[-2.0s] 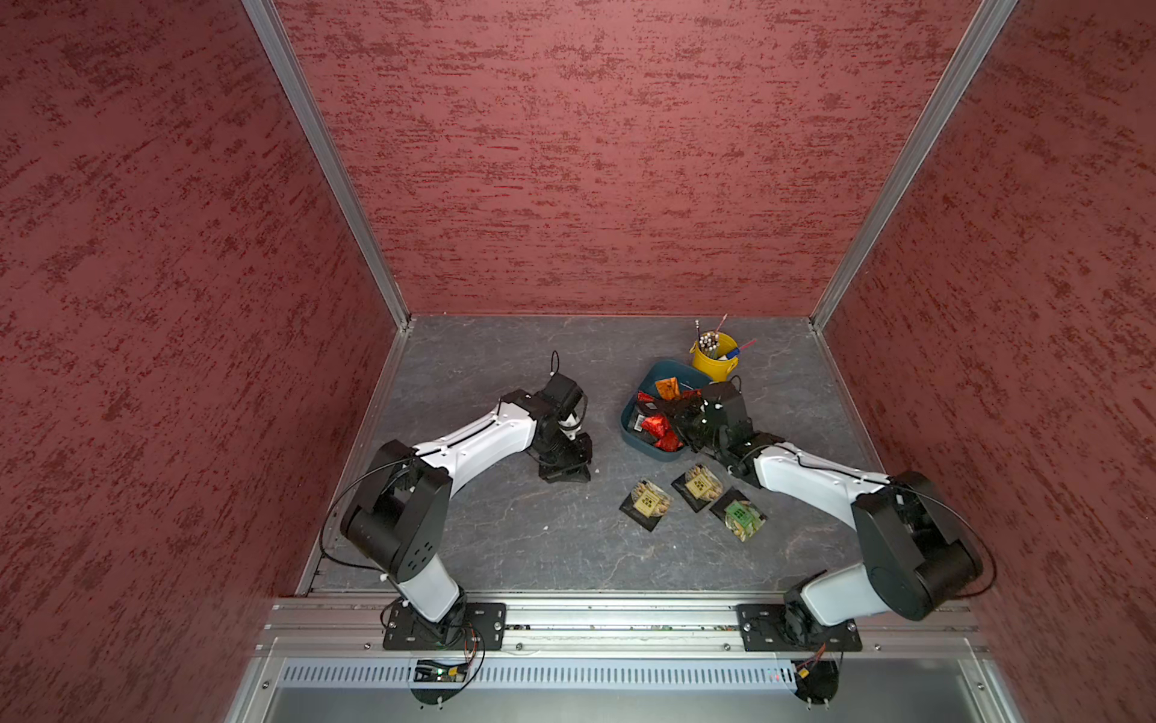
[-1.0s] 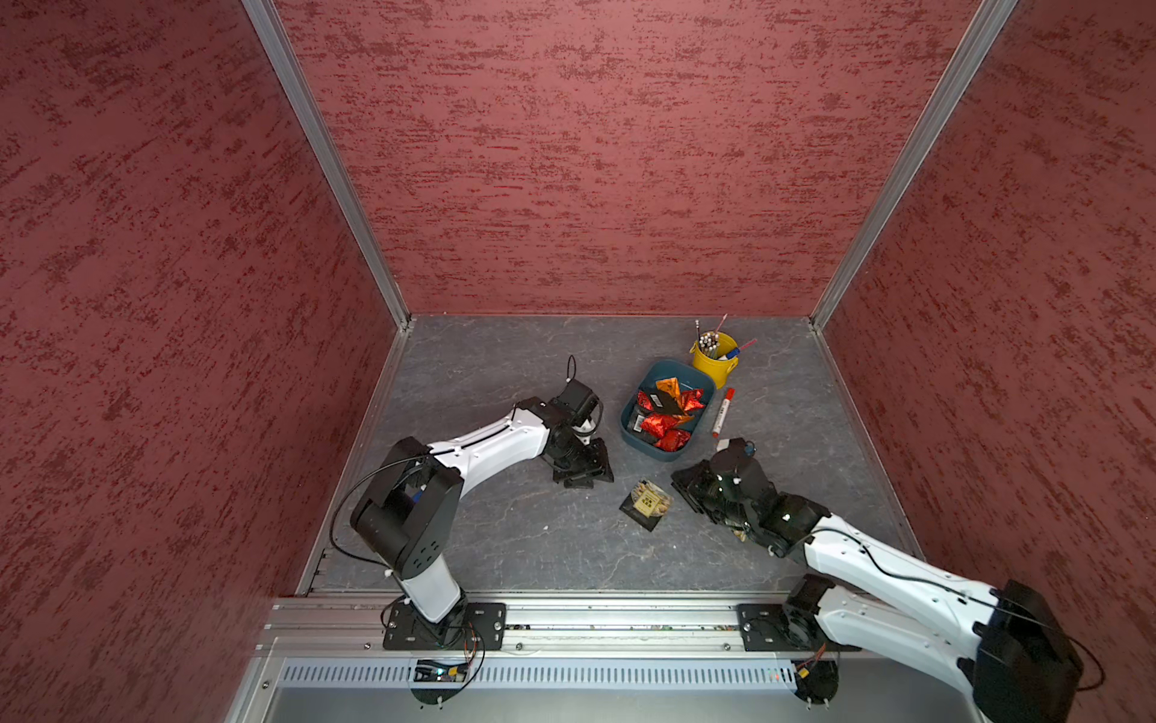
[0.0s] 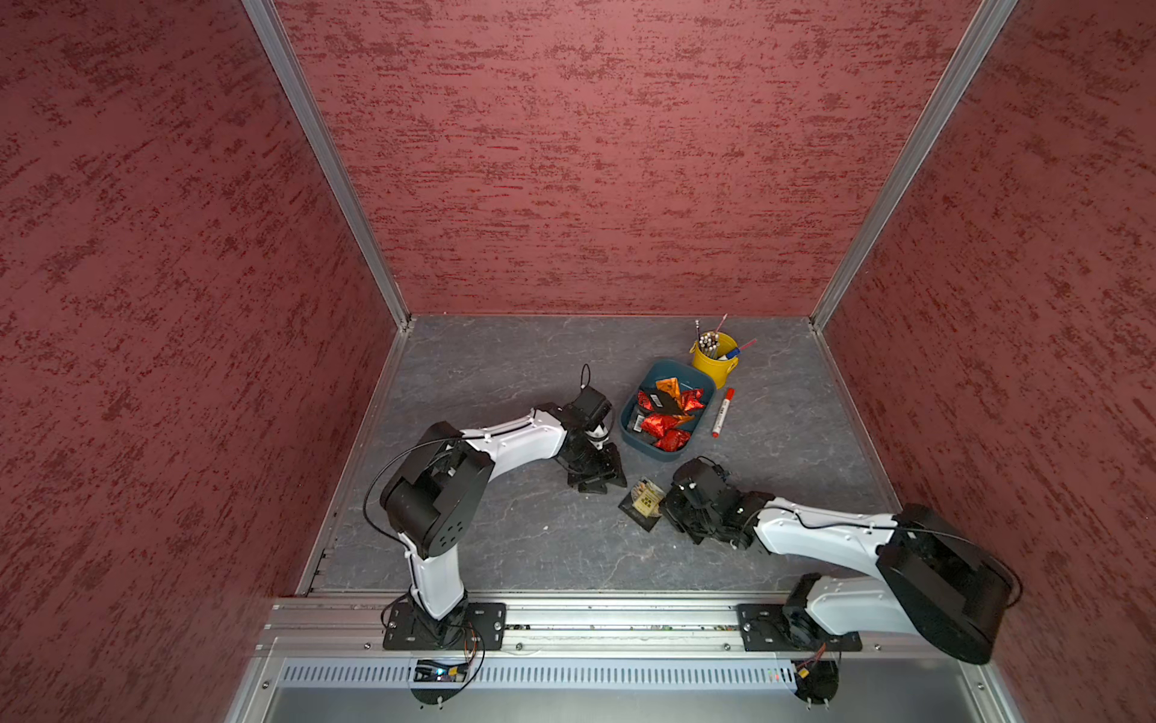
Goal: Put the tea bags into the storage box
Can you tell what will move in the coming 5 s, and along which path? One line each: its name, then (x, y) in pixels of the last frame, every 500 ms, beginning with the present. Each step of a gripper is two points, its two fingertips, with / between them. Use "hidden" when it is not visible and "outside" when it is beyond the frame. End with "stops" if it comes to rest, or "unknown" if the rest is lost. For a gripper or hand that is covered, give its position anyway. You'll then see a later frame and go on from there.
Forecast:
black tea bag with yellow label: (645, 504) (640, 502) (634, 502) (629, 506) (633, 508) (644, 475) (657, 419) (676, 405) stops
robot's left gripper: (607, 491)/(626, 486) (611, 493)/(631, 488) (614, 497)/(634, 491) (621, 495)/(640, 490) (627, 493)/(634, 491) (627, 492)/(629, 492) (653, 414)/(655, 414) (668, 401)/(671, 400) (661, 396)/(681, 386) (645, 409)/(667, 402) (653, 445)/(676, 440)
robot's right gripper: (661, 509)/(662, 510) (657, 507)/(657, 507) (651, 504)/(651, 505) (644, 501)/(644, 502) (644, 502)/(644, 502) (650, 475)/(664, 490) (700, 471)/(721, 499) (712, 476)/(732, 505) (717, 482)/(739, 512) (722, 480)/(745, 510) (734, 492)/(758, 526)

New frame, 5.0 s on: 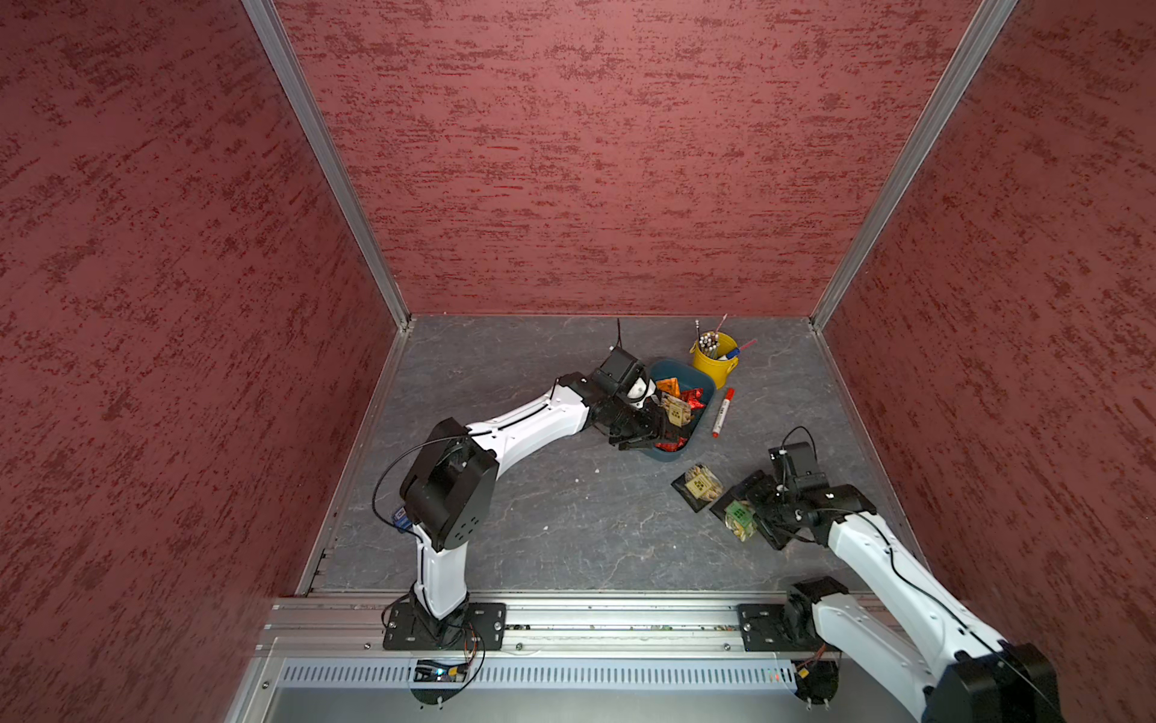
black tea bag with green label: (739, 515) (737, 515) (735, 512) (733, 509) (732, 505) (732, 504) (734, 496) (735, 475) (725, 441) (696, 397) (668, 401)
robot's left gripper: (653, 445)/(676, 440) (661, 452)/(685, 447) (664, 455)/(687, 451) (682, 464)/(707, 461) (692, 467)/(715, 465) (700, 481)/(721, 480) (700, 481)/(721, 480) (689, 474)/(711, 471) (642, 459)/(666, 454) (619, 465)/(643, 458) (614, 463)/(638, 455)
robot's right gripper: (734, 492)/(758, 526) (735, 511)/(757, 542) (735, 511)/(751, 535) (738, 517)/(747, 530) (742, 524)/(742, 524) (744, 519)/(744, 519) (747, 503)/(748, 504) (749, 483)/(749, 484) (738, 442)/(739, 442) (693, 397)/(693, 398) (673, 397)/(674, 399)

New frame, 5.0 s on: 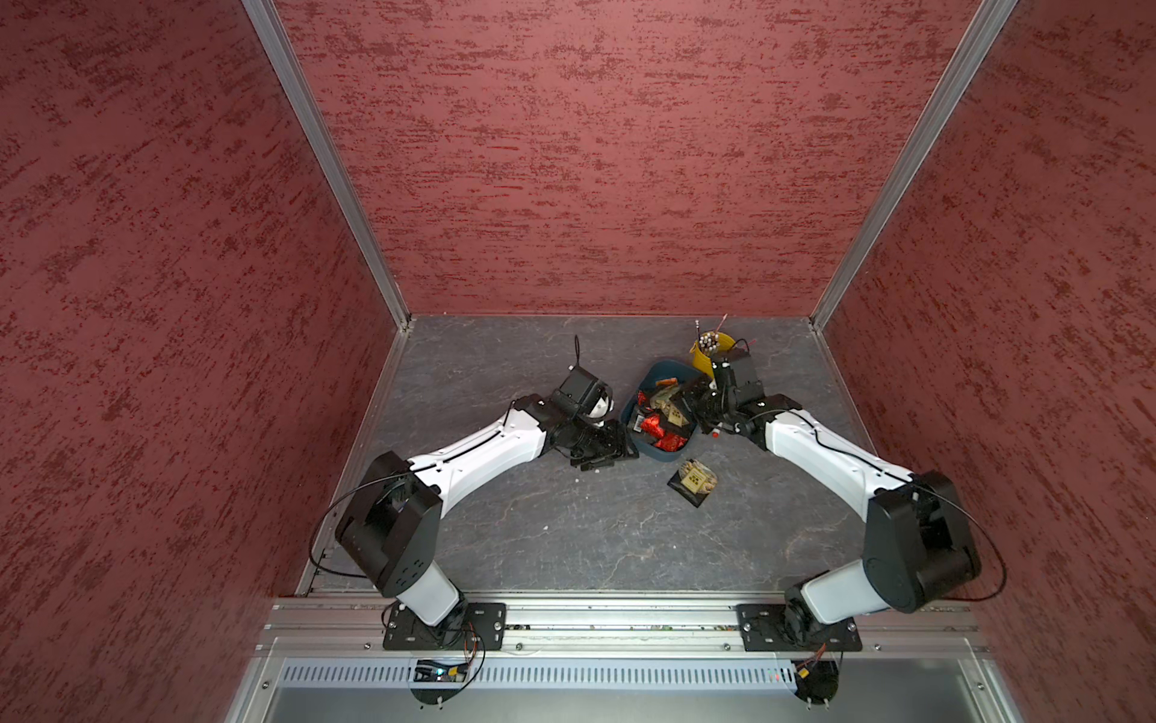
black tea bag with yellow label: (694, 481) (694, 481) (694, 481) (694, 481) (694, 481) (692, 482) (689, 485) (686, 486) (679, 488) (673, 484) (666, 483)
robot's left gripper: (614, 463)/(638, 455) (618, 465)/(641, 458) (640, 469)/(663, 463) (648, 485)/(669, 476) (650, 486)/(671, 477) (651, 487)/(672, 477) (651, 491)/(672, 482) (652, 497)/(673, 488) (655, 497)/(675, 488) (655, 497)/(675, 488) (654, 496)/(666, 491)
robot's right gripper: (673, 397)/(674, 399) (678, 397)/(687, 411) (705, 445)/(711, 454) (714, 471)/(715, 472) (708, 474)/(708, 474) (705, 479)/(706, 480) (705, 487)/(706, 488) (702, 488)/(702, 489) (691, 488)/(692, 489) (677, 490)/(677, 491) (673, 492)/(674, 492)

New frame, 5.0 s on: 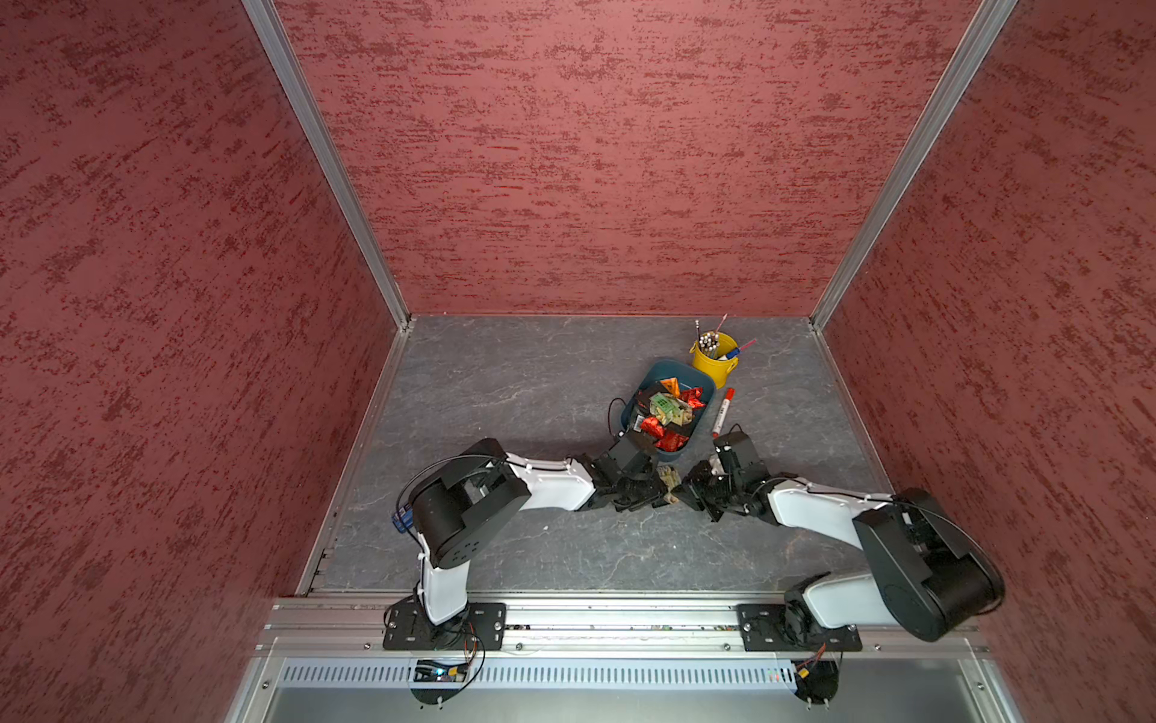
black tea bag with yellow label: (667, 483) (665, 484) (674, 461) (684, 416) (672, 400) stops
robot's left gripper: (654, 496)/(667, 491) (656, 497)/(657, 497) (673, 472)/(675, 472) (675, 412)/(677, 412) (673, 392)/(677, 390) (655, 387)/(676, 376) (551, 370)/(588, 356) (442, 411)/(488, 403) (445, 423)/(487, 417) (447, 404)/(490, 399) (447, 403)/(490, 397)
robot's right gripper: (673, 492)/(674, 492) (676, 489)/(676, 489) (717, 449)/(718, 449) (736, 457)/(737, 458) (738, 460)/(739, 461) (739, 459)/(740, 460) (731, 433)/(764, 462) (736, 406)/(786, 417) (737, 414)/(786, 424) (754, 407)/(803, 418) (750, 408)/(797, 415)

